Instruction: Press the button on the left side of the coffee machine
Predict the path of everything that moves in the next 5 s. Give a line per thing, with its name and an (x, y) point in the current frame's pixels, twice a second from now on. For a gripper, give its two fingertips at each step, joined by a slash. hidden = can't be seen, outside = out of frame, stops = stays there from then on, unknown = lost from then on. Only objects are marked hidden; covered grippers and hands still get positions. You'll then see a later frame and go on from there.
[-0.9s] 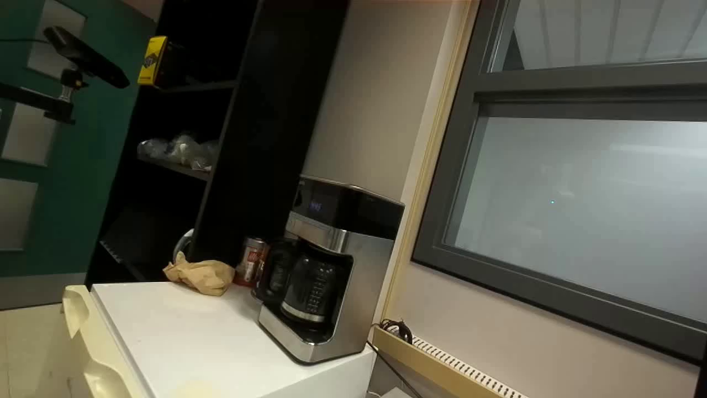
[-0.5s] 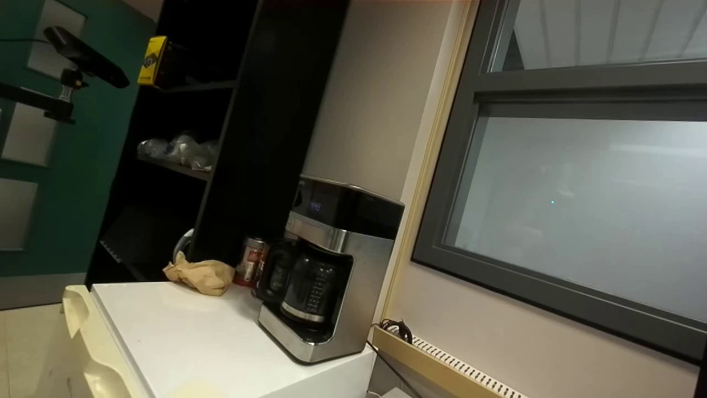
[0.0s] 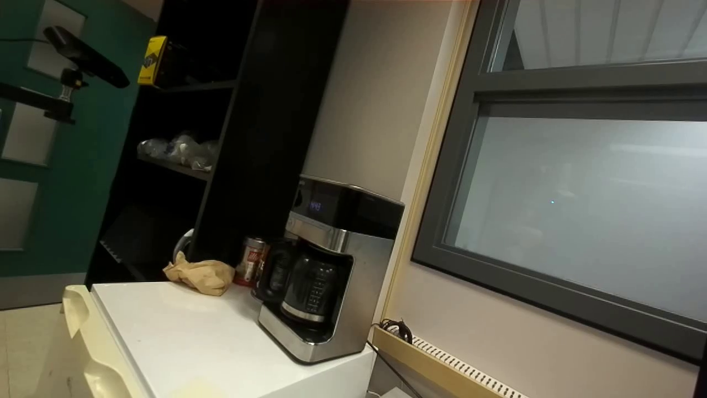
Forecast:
gripper: outside outside (287, 112)/(202, 123) (272, 157)/(211, 177) (252, 176)/(231, 186) (259, 178)/(258, 178) (261, 210)/(261, 210) (274, 215)/(274, 215) (282, 217)/(282, 217) (285, 219)/(285, 219) (290, 221)/(289, 221)

